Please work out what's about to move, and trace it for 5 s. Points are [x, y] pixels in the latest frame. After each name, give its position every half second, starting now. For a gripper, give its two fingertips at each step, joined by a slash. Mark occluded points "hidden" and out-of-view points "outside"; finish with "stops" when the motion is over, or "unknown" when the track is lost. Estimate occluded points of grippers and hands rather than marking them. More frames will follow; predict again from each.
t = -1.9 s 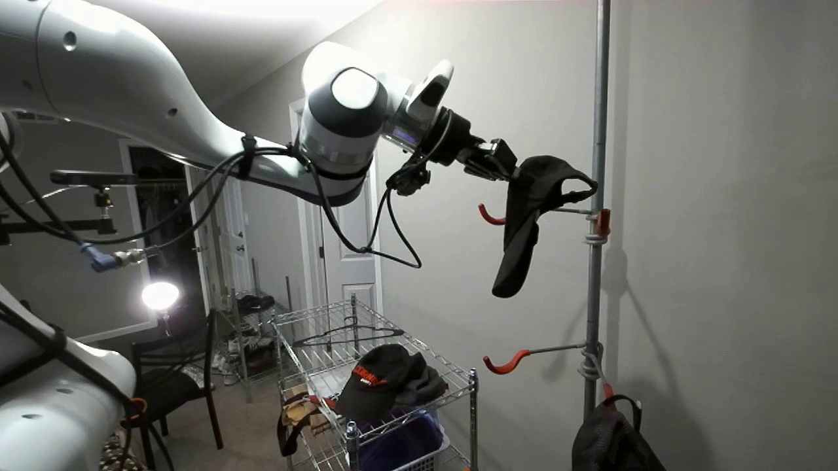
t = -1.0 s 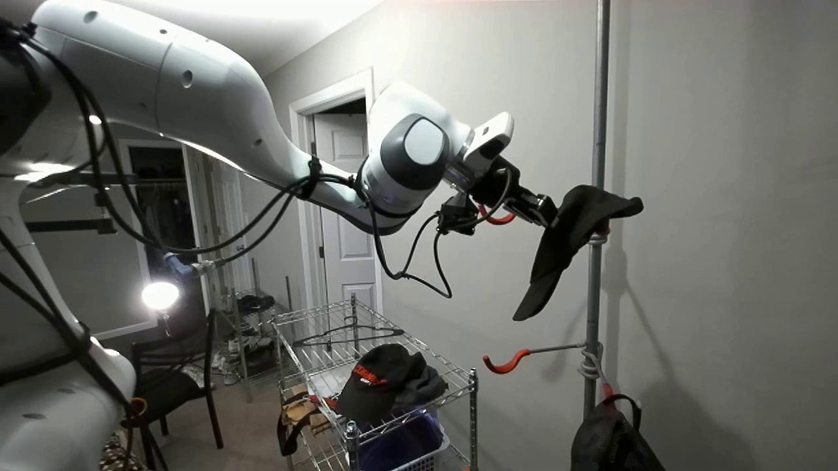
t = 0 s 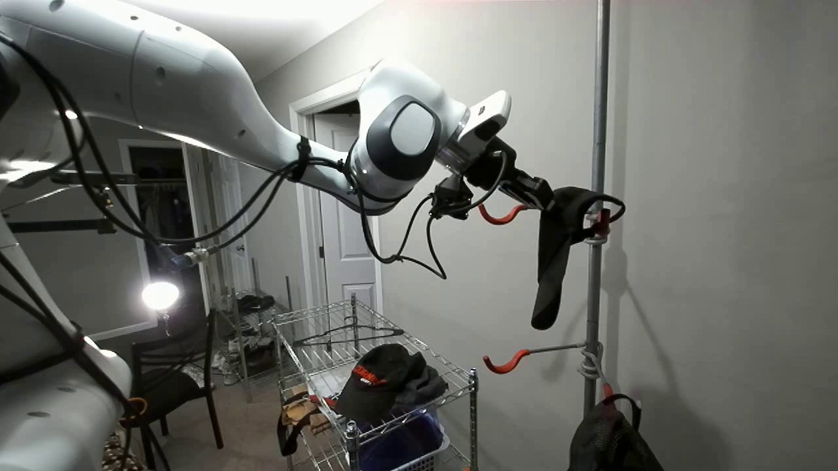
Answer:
black cap with white lettering: [563, 246] [600, 298] [604, 299] [608, 302] [596, 302] [614, 299] [605, 302] [596, 305] [614, 306] [594, 306] [610, 305]
gripper: [560, 216]/[559, 215] [555, 214]/[540, 210] [526, 226]/[501, 222] [470, 262]/[447, 260] [426, 287]/[404, 288] [396, 302]/[376, 304] [379, 319]/[357, 322] [382, 339]/[358, 341] [383, 352]/[360, 353] [391, 355]/[372, 357] [394, 358]/[386, 358]

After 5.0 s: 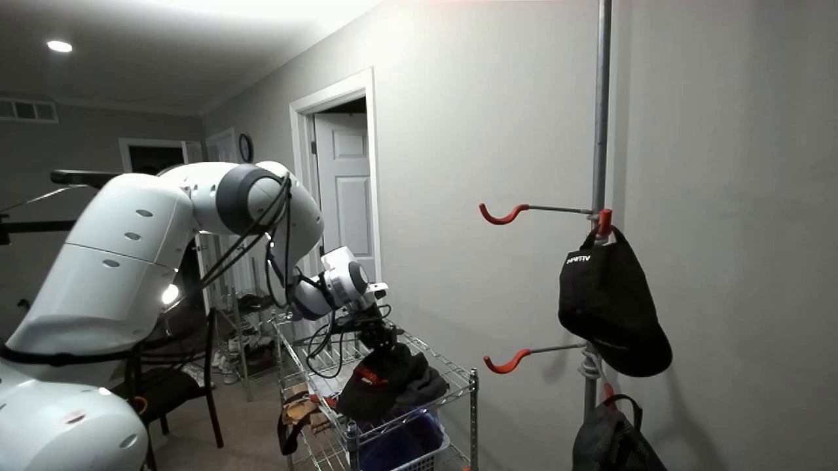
black cap with red lettering: [380, 381] [385, 373] [401, 335] [403, 301] [397, 287] [415, 309] [434, 325] [444, 338] [462, 360] [462, 371] [461, 389]
gripper: [394, 358]/[386, 358] [393, 350]/[393, 350] [406, 304]/[406, 304] [405, 269]/[405, 269] [391, 248]/[391, 248] [416, 274]/[415, 274] [432, 281]/[432, 282] [444, 304]/[444, 304] [465, 321]/[464, 321] [465, 330]/[464, 331] [459, 358]/[458, 359]

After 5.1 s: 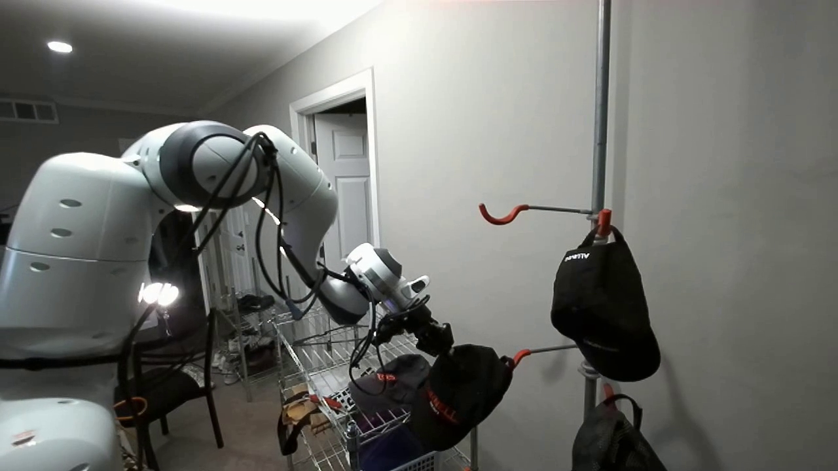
black cap with red lettering: [461, 395] [462, 406] [463, 415] [464, 423] [478, 424] [492, 425] [500, 425] stops
gripper: [458, 363]/[457, 364] [453, 375]/[453, 375] [442, 409]/[442, 409] [442, 415]/[441, 415] [445, 414]/[438, 415] [434, 373]/[416, 377] [419, 352]/[398, 357] [413, 349]/[393, 352] [409, 356]/[391, 357] [412, 367]/[400, 364] [409, 369]/[404, 367]

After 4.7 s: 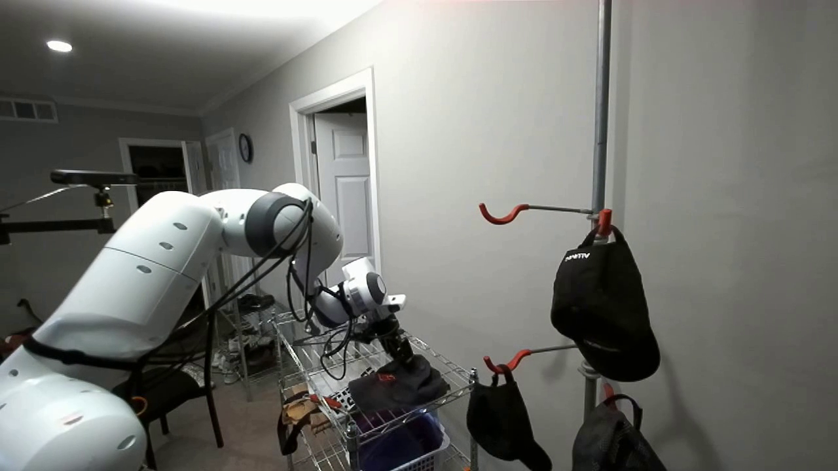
navy cap with red B: [402, 383] [402, 378] [403, 353] [404, 318] [406, 283] [402, 242] [414, 203] [431, 177] [446, 188] [462, 201] [469, 214]
gripper: [411, 369]/[402, 365] [409, 365]/[406, 364] [411, 338]/[411, 338] [419, 292]/[419, 292] [409, 254]/[409, 255] [398, 212]/[398, 213] [406, 170]/[406, 171] [418, 141]/[419, 142] [442, 135]/[443, 136] [459, 153]/[459, 154] [459, 185]/[459, 186]

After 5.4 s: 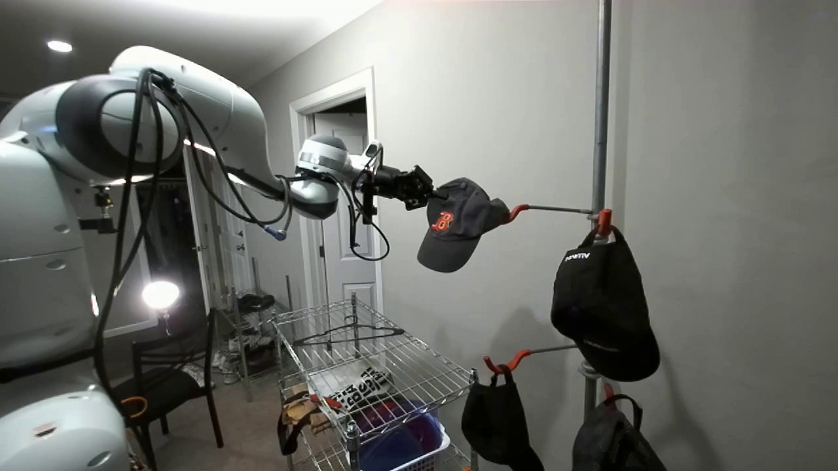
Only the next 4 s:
navy cap with red B: [460, 224] [458, 239] [464, 255] [478, 262] stops
gripper: [447, 196]/[447, 197] [438, 213]/[437, 214] [441, 254]/[440, 255] [445, 259]/[439, 265] [444, 251]/[431, 264] [417, 243]/[405, 258] [395, 254]/[390, 267] stops

